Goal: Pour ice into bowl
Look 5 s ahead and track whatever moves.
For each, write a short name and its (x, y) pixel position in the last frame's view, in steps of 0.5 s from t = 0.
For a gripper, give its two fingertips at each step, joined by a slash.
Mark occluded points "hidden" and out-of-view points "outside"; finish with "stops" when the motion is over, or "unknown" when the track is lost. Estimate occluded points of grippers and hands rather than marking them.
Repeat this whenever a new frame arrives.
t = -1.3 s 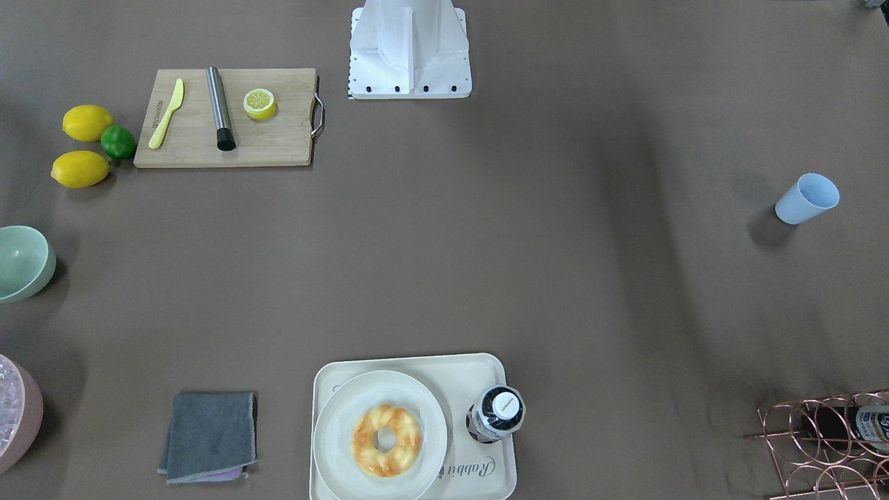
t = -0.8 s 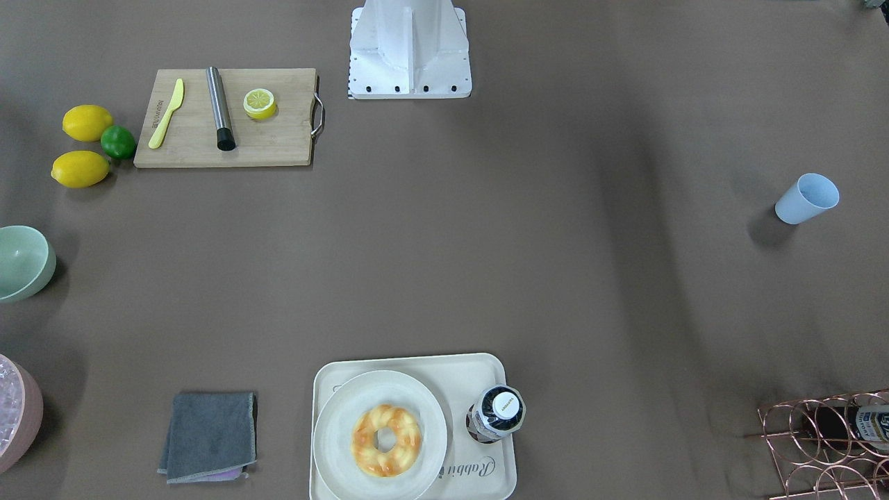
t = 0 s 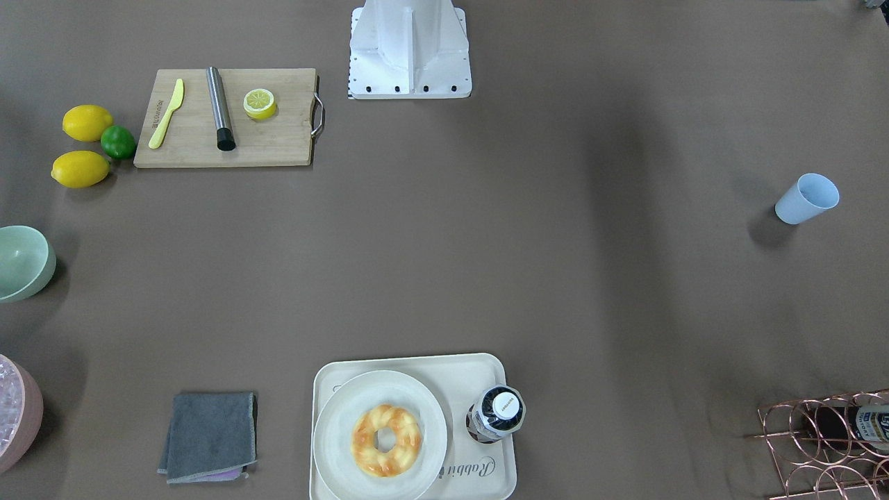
green bowl: (17, 264) (17, 264) (17, 264) (17, 264) (17, 264) (17, 264) (20, 267) (22, 270) (30, 266) (45, 259) (78, 257)
robot's left gripper: outside outside outside outside outside (886, 171)/(875, 209) (871, 170)/(865, 214) (841, 183)/(839, 230) (809, 173)/(809, 221) (788, 170)/(794, 215) (776, 179)/(786, 221)
robot's right gripper: outside outside outside outside outside outside outside outside outside outside (19, 260)/(15, 260)

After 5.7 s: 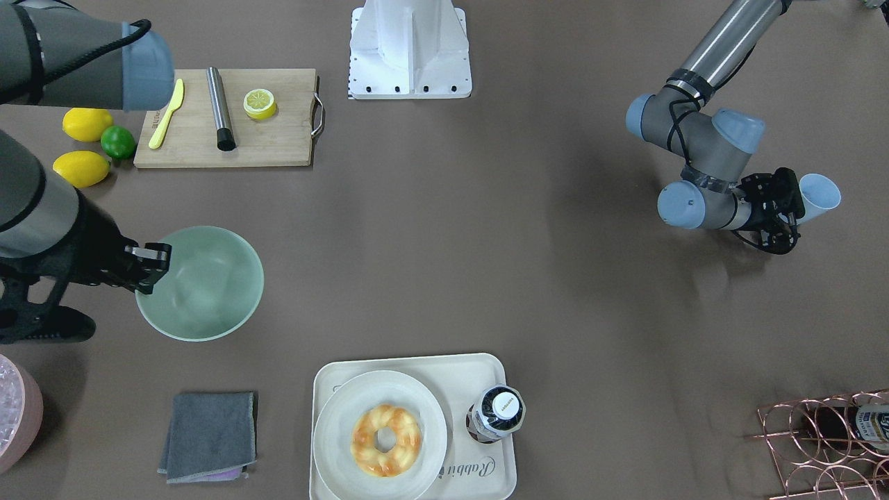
green bowl: (200, 283) (330, 267) (459, 251) (506, 235) (540, 219) (538, 209) (536, 203) stops
light blue cup: (807, 199) (810, 198) (812, 197) (814, 199) (815, 201) (819, 214) (814, 219) (806, 221) (786, 222) (741, 219) (669, 211)
robot's left gripper: (785, 193)/(795, 234) (794, 187)/(805, 228) (801, 179)/(813, 220) (808, 176)/(818, 215) (807, 190)/(814, 220) (807, 204)/(811, 235) (801, 211)/(804, 243) (788, 215)/(790, 247) (773, 219)/(774, 251) (729, 218)/(726, 250) (655, 196)/(648, 226)
robot's right gripper: (152, 285)/(148, 285) (277, 276)/(273, 276) (409, 253)/(406, 253) (473, 228)/(471, 228) (501, 224)/(498, 224) (503, 214)/(501, 215) (500, 207)/(498, 207) (501, 203)/(498, 204) (511, 208)/(478, 212) (439, 255)/(390, 264) (222, 323)/(168, 339)

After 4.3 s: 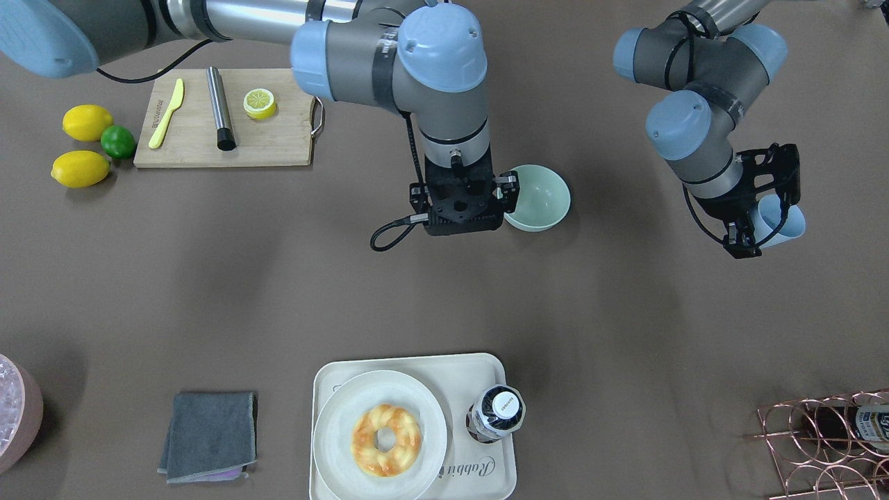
light blue cup: (775, 222) (703, 215) (630, 207) (560, 199) (527, 191) (516, 189) (513, 189) (510, 189) (517, 192) (524, 196) (532, 199)
robot's left gripper: (756, 220)/(755, 253) (691, 207)/(686, 237) (608, 191)/(599, 219) (548, 197)/(540, 223) (513, 188)/(506, 213) (481, 181)/(477, 205) (480, 181)/(480, 205) (490, 187)/(494, 207) (490, 187)/(500, 205) (496, 193)/(512, 209) (506, 203)/(526, 217)
robot's right gripper: (493, 224)/(450, 229) (328, 297)/(275, 311) (110, 332)/(53, 351) outside outside outside outside stops

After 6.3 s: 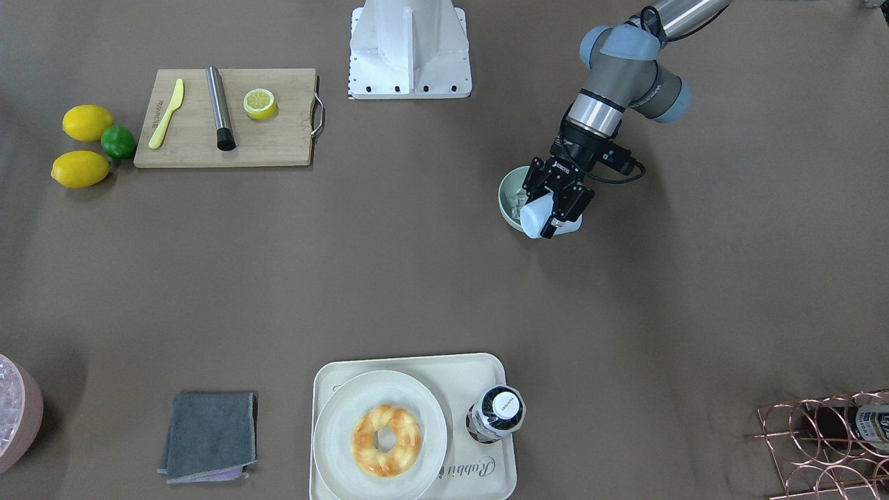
light blue cup: (550, 217) (631, 209) (713, 202) (789, 190) (840, 176) (842, 180) (836, 187) (826, 195) (815, 202) (809, 203) (806, 203)
robot's left gripper: (525, 221)/(544, 237) (586, 233)/(607, 254) (687, 219)/(709, 243) (766, 193)/(781, 221) (829, 170)/(838, 203) (835, 169)/(840, 201) (816, 187)/(820, 217) (811, 194)/(815, 224) (803, 191)/(808, 232) (798, 187)/(803, 230) (777, 167)/(781, 210)
robot's right gripper: outside outside outside outside outside outside outside (33, 264)/outside (248, 250)/(186, 248) (416, 218)/(360, 219) (502, 208)/(449, 209)

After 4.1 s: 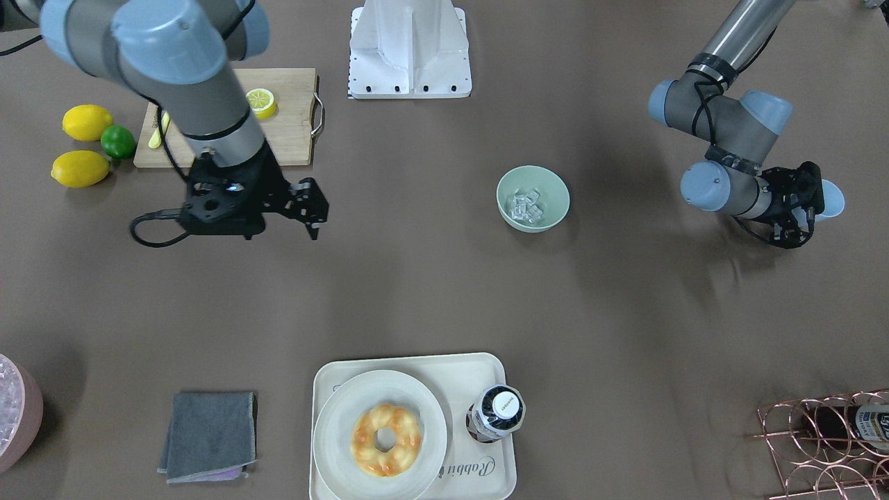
green bowl: (533, 199) (533, 199) (533, 199) (533, 199) (533, 199) (523, 200) (509, 201) (488, 204) (376, 224) hidden hidden
clear ice cubes: (525, 207) (525, 207) (525, 207) (525, 207) (525, 207) (517, 207) (506, 208) (489, 210) (383, 228) hidden hidden
robot's left gripper: (801, 192)/(806, 234) (795, 183)/(800, 226) (771, 159)/(774, 202) (767, 142)/(764, 189) (843, 159)/(829, 212) outside outside outside outside outside outside
robot's right gripper: (303, 238)/(243, 238) (445, 215)/(390, 215) (514, 210)/(462, 211) (529, 210)/(482, 214) (530, 200)/(486, 205) (515, 201)/(504, 202) (496, 204)/(494, 204) (452, 210)/(450, 210) (345, 234)/(342, 235) (174, 263)/(171, 264) (8, 261)/(6, 262)

